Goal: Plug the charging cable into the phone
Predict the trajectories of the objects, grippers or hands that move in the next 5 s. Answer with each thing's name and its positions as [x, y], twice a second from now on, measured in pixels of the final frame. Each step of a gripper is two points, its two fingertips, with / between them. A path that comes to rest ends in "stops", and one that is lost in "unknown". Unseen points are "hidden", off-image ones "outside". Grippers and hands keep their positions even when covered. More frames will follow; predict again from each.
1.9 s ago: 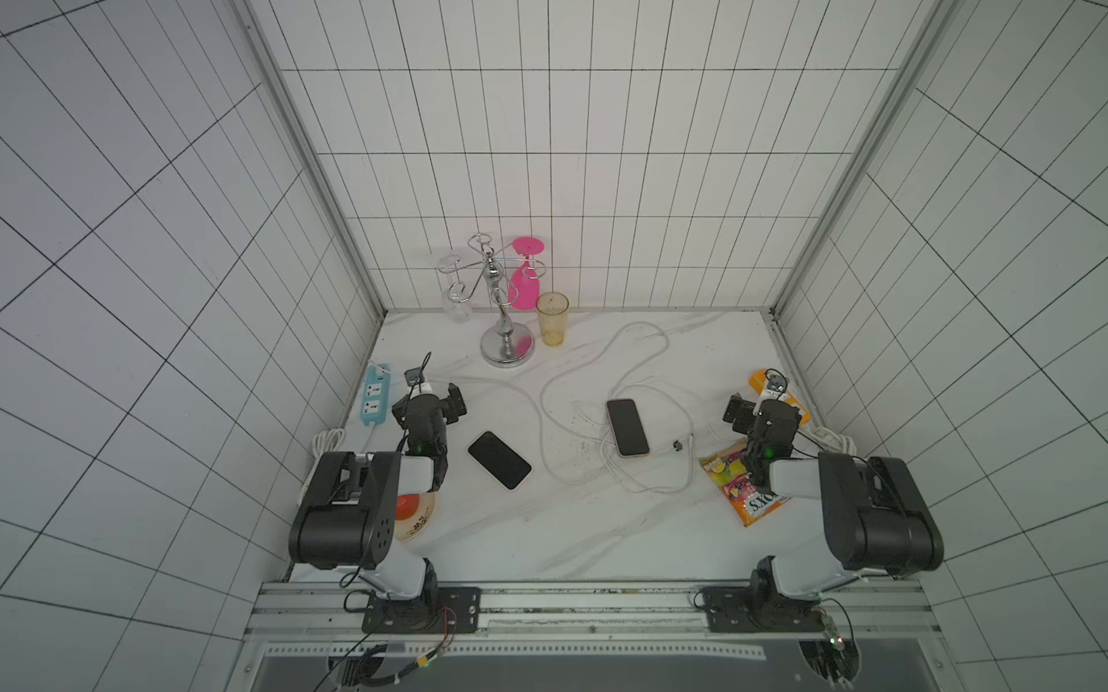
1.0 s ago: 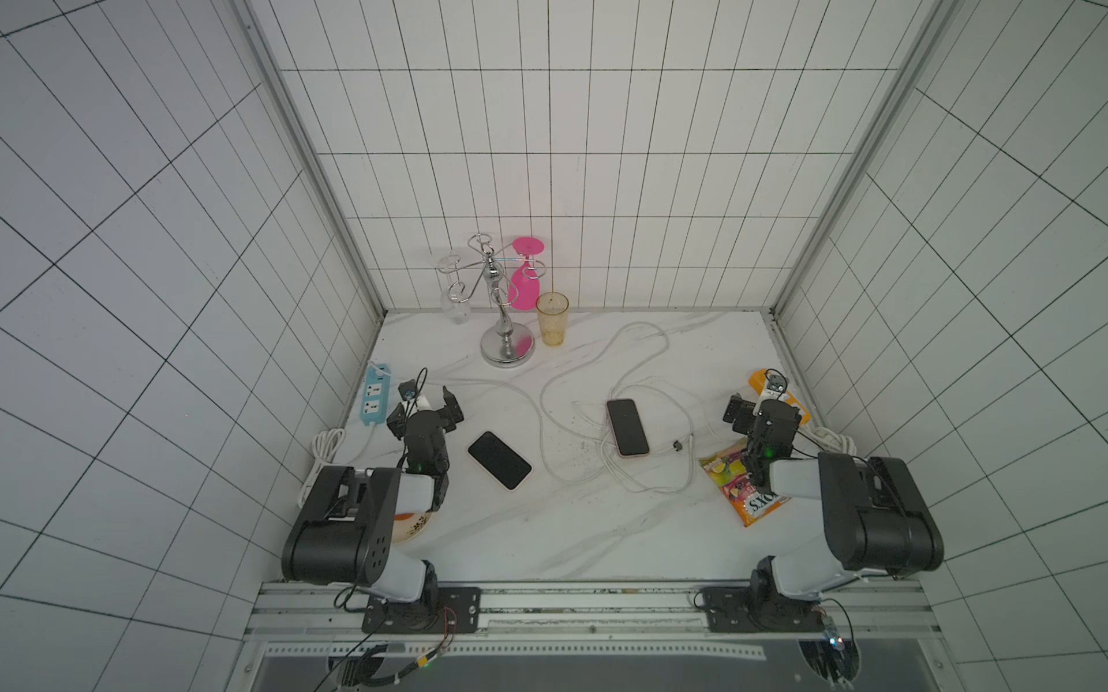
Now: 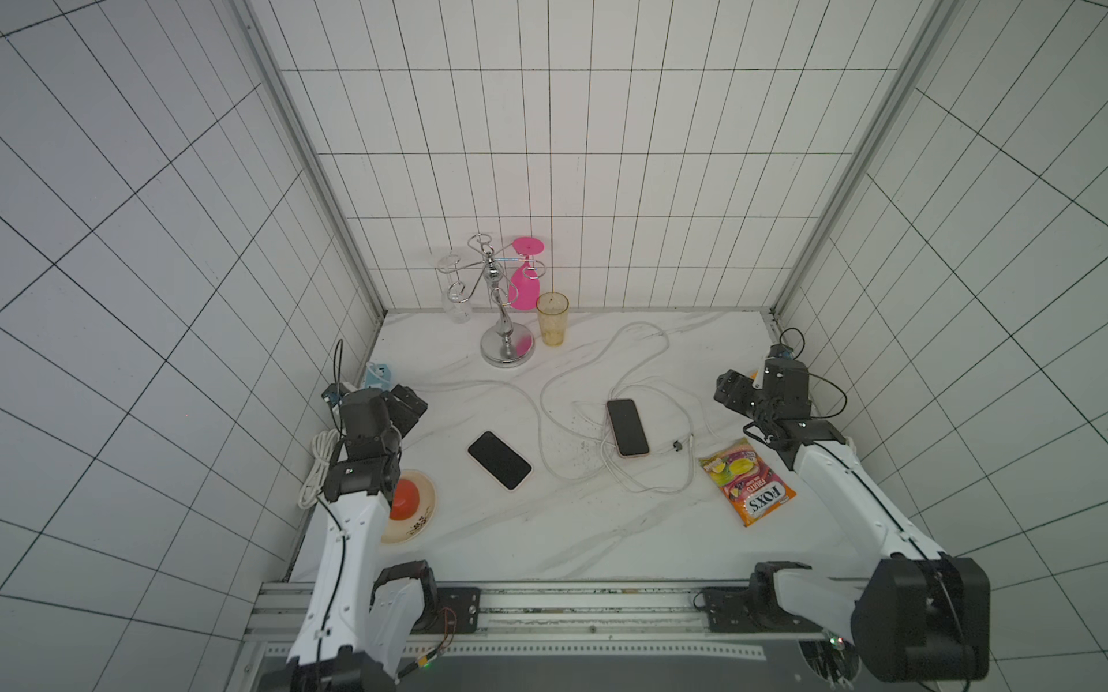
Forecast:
robot's left gripper: [378, 427]/[409, 392] [401, 441]/[428, 408] [438, 445]/[464, 416] [443, 446]/[470, 417] [449, 446]/[476, 418] [492, 417]/[519, 399] [567, 409]/[588, 411] [576, 403]/[599, 403] [597, 414]/[620, 414] [610, 412]/[623, 412] [613, 412]/[621, 412]
robot's right gripper: [719, 378]/[751, 392] [685, 424]/[702, 431] [681, 451]/[692, 454] [681, 459]/[689, 461] [681, 461]/[684, 462] [651, 422]/[652, 421] [613, 451]/[613, 451] stops

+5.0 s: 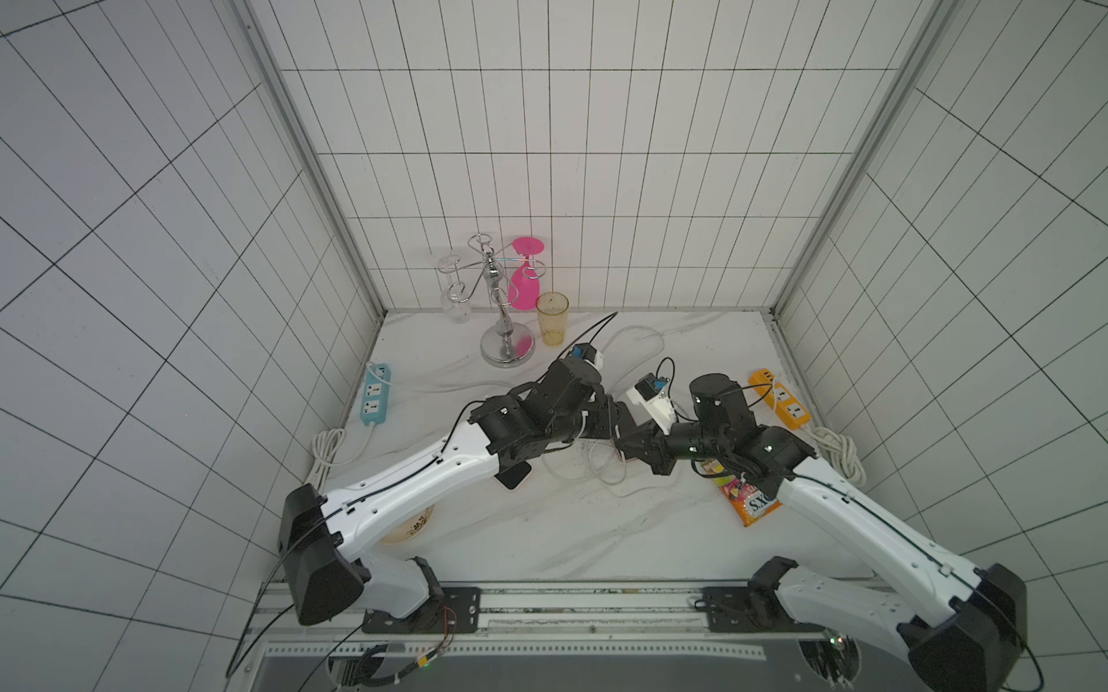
robot's left gripper: [613, 412]/[621, 412] [614, 412]/[617, 412] [608, 414]/[611, 415] [605, 423]/[607, 425] [608, 423]/[610, 425] [592, 410]/[611, 424] [480, 426]/[511, 398] [487, 470]/[520, 439] stops

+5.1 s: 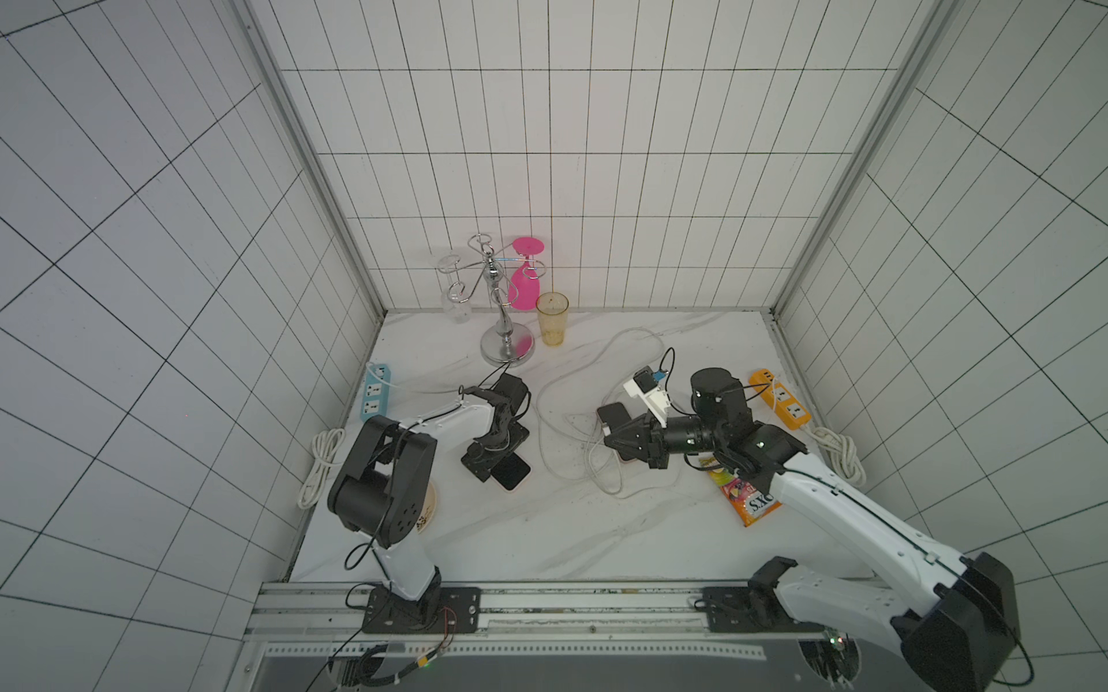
black phone: [499, 460] [504, 457] [504, 457] [525, 434] [546, 411] [554, 403] stops
robot's left gripper: [484, 476]/[513, 446] [488, 470]/[513, 447] [488, 464]/[514, 445] [521, 389]/[550, 369] [537, 398]/[569, 381] [539, 401]/[571, 385] stops
robot's right gripper: [604, 441]/[605, 439] [605, 441]/[605, 439] [605, 441]/[606, 440] [590, 463]/[591, 462] [574, 463]/[575, 462] [572, 455]/[573, 454] [573, 452]/[575, 452] [573, 450]/[574, 449] [575, 446]/[576, 446] stops

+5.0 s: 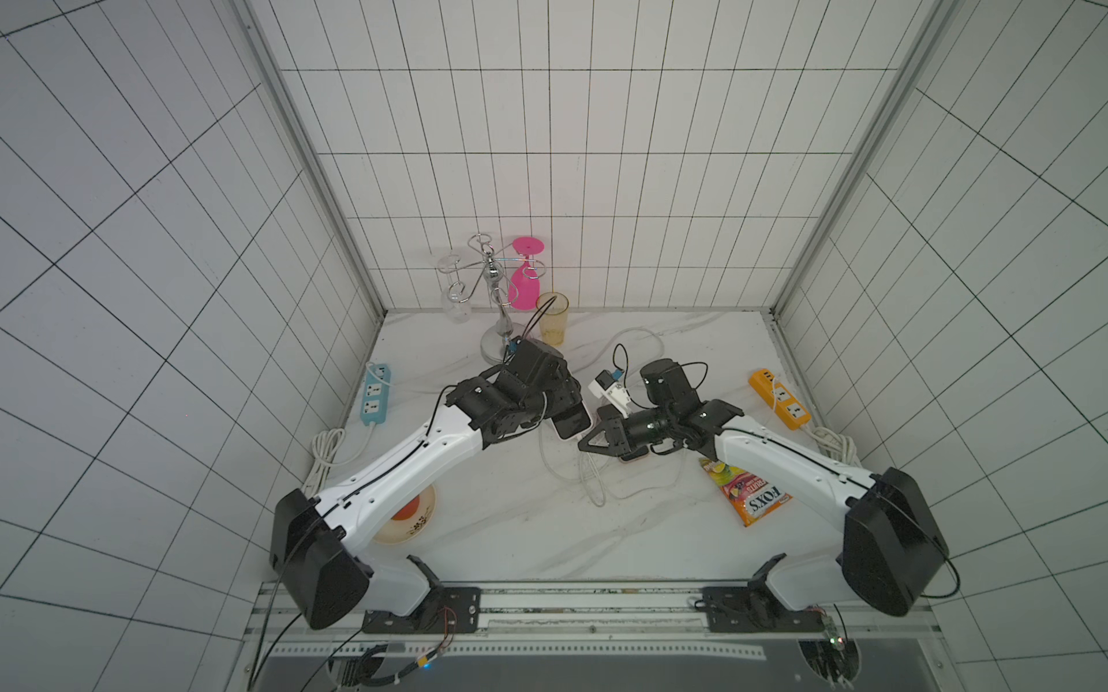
black phone: [561, 403] [528, 419] [507, 452] stops
robot's left gripper: [547, 404]/[578, 388] [513, 421]/[542, 402] [492, 459]/[520, 441] [488, 466]/[523, 445] [472, 442]/[510, 418] [487, 436]/[526, 415] [492, 436]/[531, 416] [500, 437]/[539, 417] [523, 414]/[558, 394] [575, 413]/[603, 405] [598, 423]/[617, 420]
robot's right gripper: [579, 444]/[580, 443] [593, 443]/[601, 435] [600, 445]/[610, 439] [607, 439]/[622, 434] [641, 424]/[663, 426] [675, 441]/[688, 446] [676, 447]/[687, 451] [676, 453]/[679, 454] [635, 426]/[636, 426] [608, 449]/[609, 449] [607, 451]/[607, 451]

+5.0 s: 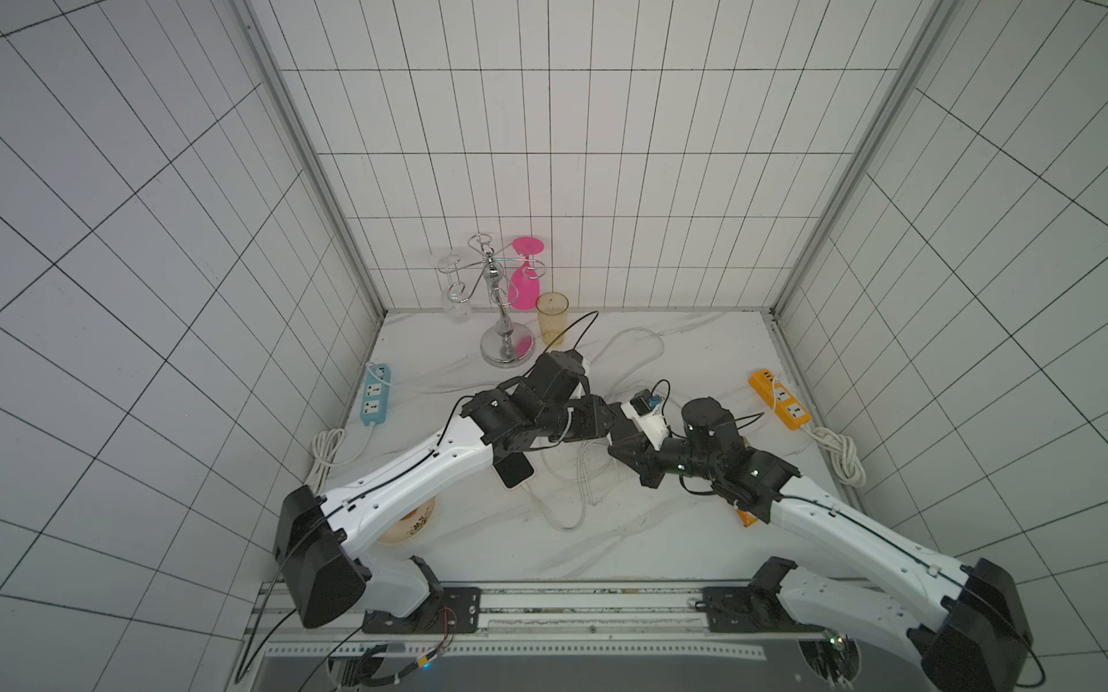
robot's left gripper: [598, 423]/[617, 420] [603, 427]/[609, 426] [603, 425]/[606, 425] [599, 430]/[601, 432] [609, 440]/[611, 442] [611, 441]/[612, 443] [571, 409]/[600, 424] [547, 397]/[586, 380] [591, 418]/[630, 404] [598, 434]/[635, 423] [599, 433]/[637, 425]
robot's right gripper: [607, 451]/[607, 451] [606, 452]/[606, 452] [601, 463]/[612, 444] [606, 477]/[607, 447] [599, 471]/[598, 464] [601, 462]/[601, 460] [603, 455]/[603, 452] [655, 416]/[657, 416] [687, 438]/[689, 439] stops

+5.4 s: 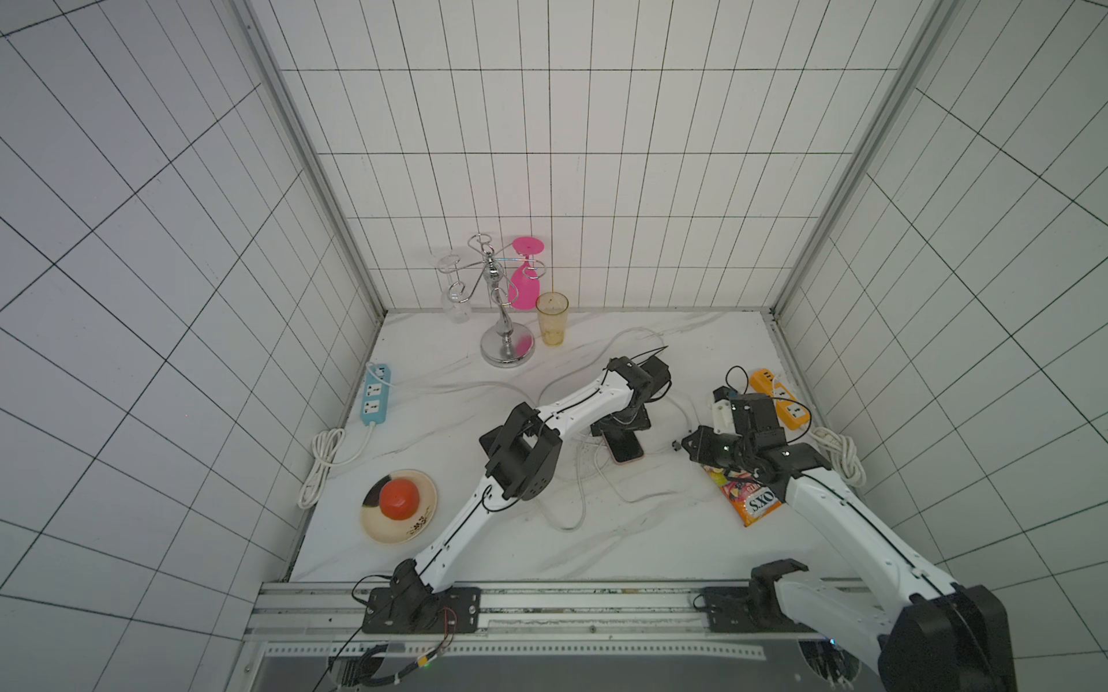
black phone with pink edge: [618, 434] [582, 443] [581, 443] [580, 443] [584, 405] stops
white charging cable: [611, 407] [602, 415] [602, 415] [601, 415] [593, 419] stops
robot's left gripper: [598, 432]/[632, 428] [565, 441]/[596, 440] [561, 444]/[595, 443] [564, 442]/[595, 440] [567, 388]/[600, 377] [571, 400]/[604, 388] stops
robot's right gripper: [681, 442]/[683, 443] [680, 442]/[682, 443] [679, 443]/[681, 443] [667, 441]/[669, 441] [626, 451]/[627, 450] [605, 458]/[606, 457] [599, 457]/[600, 457] stops

